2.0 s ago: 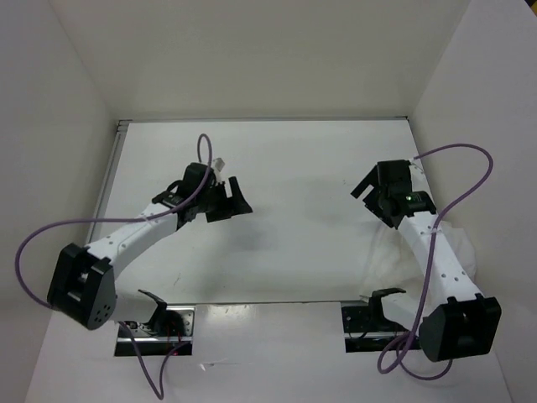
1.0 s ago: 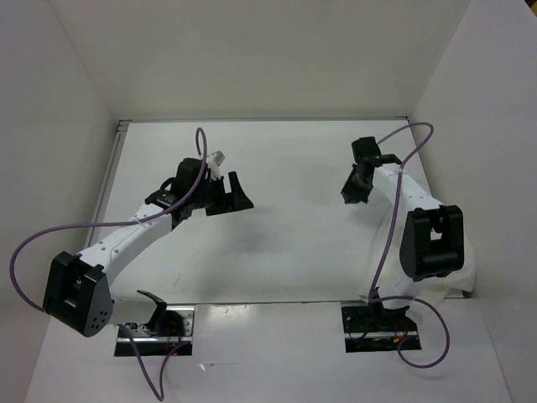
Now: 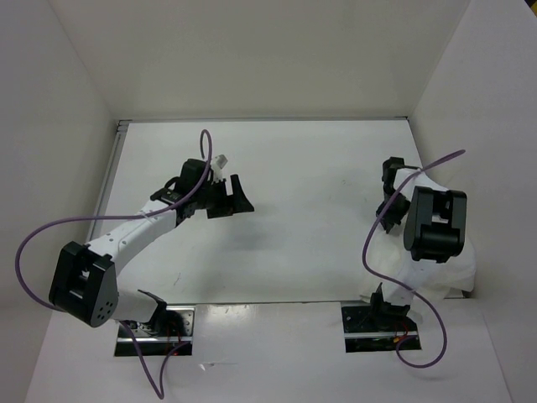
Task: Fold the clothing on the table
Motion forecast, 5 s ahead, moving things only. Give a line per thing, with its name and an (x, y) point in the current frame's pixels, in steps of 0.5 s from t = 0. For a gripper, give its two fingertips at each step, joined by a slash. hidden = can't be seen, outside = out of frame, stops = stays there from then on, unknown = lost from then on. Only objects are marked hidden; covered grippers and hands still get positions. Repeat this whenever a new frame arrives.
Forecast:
white pleated skirt: (419, 263) (360, 227) (326, 202) (325, 201) (327, 203) (327, 204) (311, 200) (289, 195) (278, 191) (274, 189) (269, 187)
robot's left gripper: (233, 212)/(253, 208) (226, 209)/(246, 205) (245, 212)/(260, 208) (267, 225)/(277, 222) (281, 240)/(281, 240) (282, 239)/(282, 239) (268, 232)/(268, 232) (232, 218)/(232, 218) (233, 221)/(233, 221) stops
robot's right gripper: (389, 232)/(389, 232) (317, 179)/(326, 183) (331, 192)/(346, 201) (333, 196)/(347, 204) (327, 193)/(342, 200) (323, 216)/(338, 223) (338, 215)/(338, 215) (349, 207)/(359, 212) (325, 217)/(327, 217) (314, 171)/(323, 175) (285, 194)/(296, 198)

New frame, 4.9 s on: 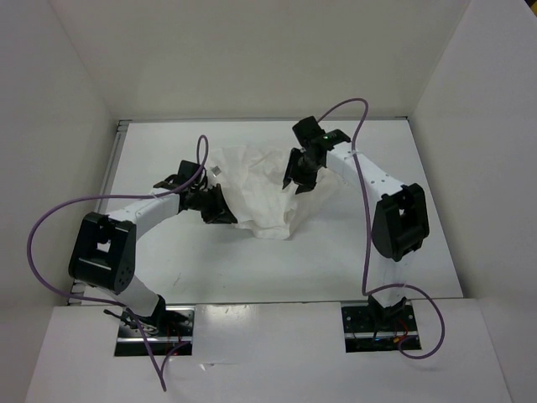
white pleated skirt: (270, 186) (267, 188) (266, 188) (274, 173) (282, 158) (276, 192) (279, 211) (290, 166) (287, 148) (285, 161) (285, 164)
robot's left gripper: (237, 221)/(237, 221) (237, 221)/(237, 221) (236, 224)/(236, 224) (233, 224)/(233, 224) (227, 127)/(227, 127) (216, 166)/(216, 166) (234, 174)/(234, 174) (228, 96)/(228, 96) (221, 250)/(235, 237) (237, 166)/(241, 164) (240, 179)/(240, 179)
robot's right gripper: (285, 188)/(296, 192) (294, 206)/(306, 210) (304, 217)/(317, 221) (308, 206)/(308, 206) (331, 117)/(331, 117) (340, 153)/(340, 153) (321, 168)/(321, 168) (340, 103)/(340, 103) (331, 221)/(337, 227) (333, 180)/(333, 180) (308, 176)/(308, 176)

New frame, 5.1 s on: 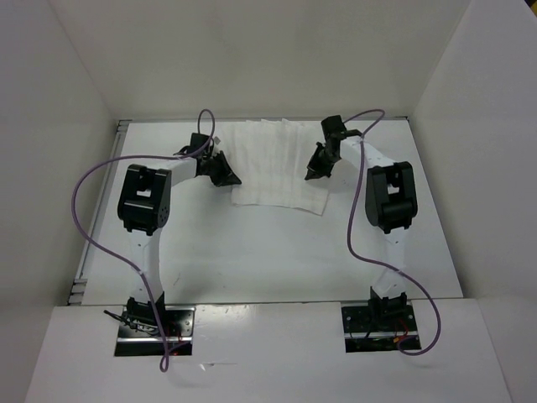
white pleated skirt: (285, 164) (275, 184) (269, 190) (269, 190) (271, 187) (272, 186) (272, 186) (271, 175) (271, 160) (275, 148) (276, 185)
robot's left gripper: (241, 183)/(241, 183) (233, 208)/(233, 208) (214, 212)/(229, 203) (209, 229)/(218, 224) (219, 227)/(223, 225) (223, 226)/(223, 226) (224, 227)/(228, 224) (227, 226)/(227, 226) (228, 184)/(228, 184) (230, 163)/(230, 163) (228, 204)/(228, 204)
robot's right gripper: (306, 178)/(306, 178) (310, 212)/(310, 212) (319, 201)/(328, 205) (317, 219)/(326, 224) (316, 226)/(325, 232) (313, 228)/(321, 233) (310, 231)/(310, 231) (310, 231)/(310, 231) (316, 181)/(316, 181) (325, 162)/(325, 162) (329, 205)/(329, 205)

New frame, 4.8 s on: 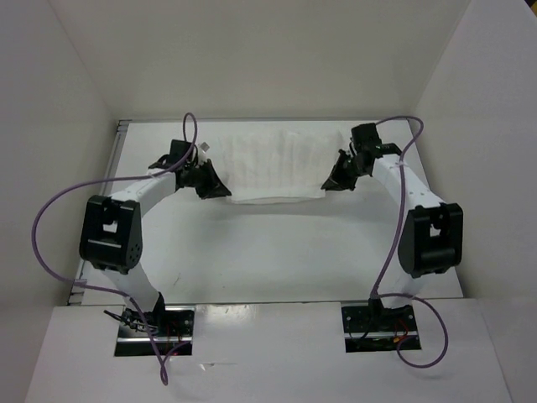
white pleated skirt: (279, 167) (271, 210) (267, 205) (263, 199) (267, 207) (274, 214) (278, 172) (282, 130) (278, 179) (276, 222) (272, 215)
robot's left gripper: (229, 193)/(229, 193) (220, 216)/(220, 216) (219, 218)/(219, 218) (218, 203)/(218, 203) (216, 226)/(216, 226) (222, 233)/(222, 233) (227, 188)/(227, 188) (222, 96)/(222, 96) (227, 242)/(227, 242) (222, 232)/(222, 232) (224, 221)/(224, 221)
robot's right gripper: (324, 187)/(324, 187) (331, 229)/(331, 229) (321, 213)/(321, 213) (319, 200)/(319, 200) (325, 250)/(325, 250) (331, 239)/(331, 239) (333, 199)/(333, 199) (345, 100)/(345, 100) (329, 248)/(329, 248) (334, 230)/(334, 230) (328, 215)/(328, 215)

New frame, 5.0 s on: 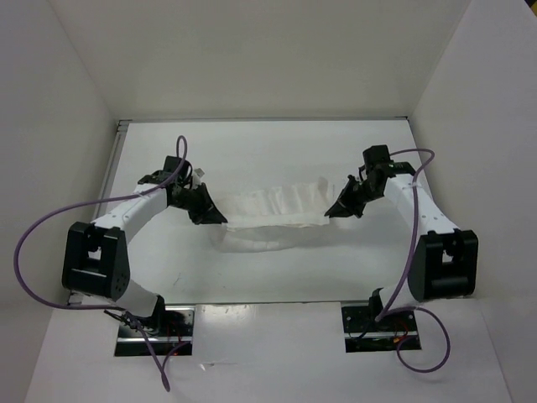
white pleated skirt: (272, 215) (266, 203) (274, 178) (280, 197) (281, 170) (274, 174) (268, 211) (267, 209) (265, 205) stops
robot's left gripper: (224, 221)/(224, 221) (221, 207)/(221, 207) (217, 173)/(217, 173) (211, 163)/(211, 163) (218, 116)/(218, 116) (209, 234)/(218, 226) (210, 195)/(210, 195) (227, 205)/(227, 205) (225, 210)/(227, 208) (204, 222)/(209, 219) (200, 232)/(209, 225)
robot's right gripper: (328, 215)/(328, 215) (322, 198)/(322, 198) (334, 170)/(334, 170) (339, 160)/(339, 160) (340, 119)/(340, 119) (328, 233)/(332, 236) (324, 217)/(327, 219) (314, 228)/(316, 230) (313, 215)/(318, 218) (313, 242)/(319, 245) (309, 250)/(309, 250)

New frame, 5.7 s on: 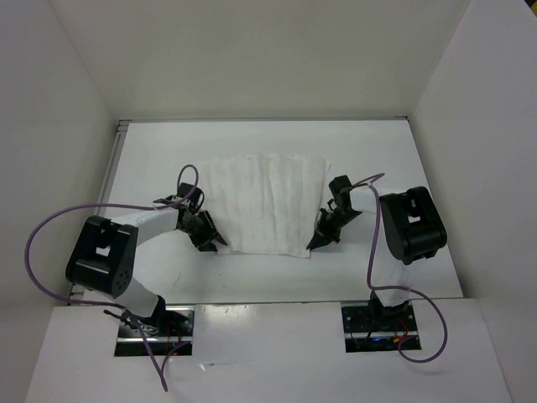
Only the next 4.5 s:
white pleated skirt: (263, 203) (266, 169) (266, 182) (264, 212) (257, 202) (249, 191) (234, 182) (230, 184) (230, 184) (232, 188)
robot's left gripper: (218, 250)/(225, 245) (225, 217)/(225, 217) (223, 228)/(223, 228) (213, 228)/(213, 228) (208, 209)/(208, 209) (205, 200)/(205, 200) (172, 199)/(184, 183) (197, 176)/(197, 176) (208, 208)/(208, 208) (206, 209)/(206, 209)
robot's right gripper: (308, 248)/(308, 248) (310, 208)/(310, 208) (316, 225)/(316, 225) (320, 225)/(320, 225) (306, 204)/(306, 204) (293, 171)/(293, 171) (274, 139)/(280, 143) (270, 128)/(270, 128) (267, 167)/(267, 167) (303, 213)/(303, 213)

